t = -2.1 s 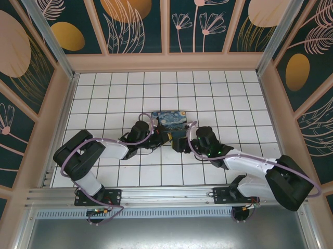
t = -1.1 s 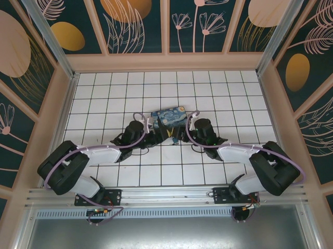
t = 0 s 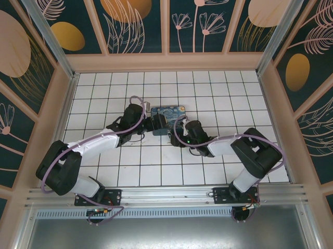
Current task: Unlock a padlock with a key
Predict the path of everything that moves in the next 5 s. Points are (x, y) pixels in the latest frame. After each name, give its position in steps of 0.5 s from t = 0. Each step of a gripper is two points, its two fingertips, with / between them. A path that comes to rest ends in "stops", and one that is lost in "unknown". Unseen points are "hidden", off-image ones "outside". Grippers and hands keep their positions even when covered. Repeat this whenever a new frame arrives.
blue Starry Night patterned box: (169, 120) (170, 120) (171, 120) (173, 120) (175, 120) (175, 120) (175, 119) (176, 115) (177, 111) (179, 111) (180, 115)
small blue padlock: (170, 134) (172, 134) (174, 134) (177, 135) (178, 135) (178, 135) (179, 134) (182, 128) (186, 121) (189, 121) (191, 125)
small silver key: (170, 141) (172, 141) (173, 141) (175, 142) (176, 142) (176, 142) (176, 140) (180, 135) (185, 127) (187, 127) (189, 130)
robot's left gripper: (153, 123)/(164, 119) (152, 122)/(164, 118) (148, 118)/(161, 117) (149, 121)/(163, 122) (151, 121)/(164, 121) (151, 121)/(165, 121) (152, 120)/(165, 121) (156, 119)/(167, 120) (159, 118)/(170, 118) (158, 118)/(170, 119) (154, 120)/(168, 122)
robot's right gripper: (171, 138)/(177, 137) (172, 137)/(172, 137) (173, 137)/(173, 137) (176, 138)/(176, 138) (177, 136)/(177, 136) (177, 136)/(177, 136) (178, 135)/(178, 135) (182, 128)/(182, 128) (188, 116)/(188, 116) (190, 122)/(190, 122) (192, 126)/(192, 126)

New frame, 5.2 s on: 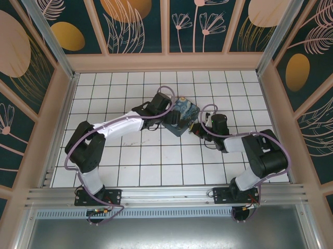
small blue padlock: (191, 126) (192, 125) (193, 123) (194, 117) (187, 122) (174, 137) (164, 145) (168, 145) stops
small silver key: (190, 132) (190, 131) (191, 129) (192, 122) (185, 128) (173, 144) (163, 154) (166, 151) stops
robot's left gripper: (163, 113)/(176, 115) (166, 114)/(179, 117) (169, 112)/(179, 116) (170, 111)/(180, 114) (168, 110)/(180, 114) (163, 107)/(179, 114) (130, 95)/(150, 94) (121, 102)/(141, 98) (100, 105)/(120, 100) (86, 118)/(105, 113) (89, 116)/(107, 113)
robot's right gripper: (191, 127)/(191, 127) (192, 127)/(192, 127) (193, 124)/(193, 124) (194, 115)/(194, 115) (198, 117)/(199, 117) (181, 135)/(181, 135) (164, 146)/(164, 146) (176, 131)/(189, 134) (224, 99)/(242, 107) (232, 117)/(249, 124) (229, 113)/(247, 117)

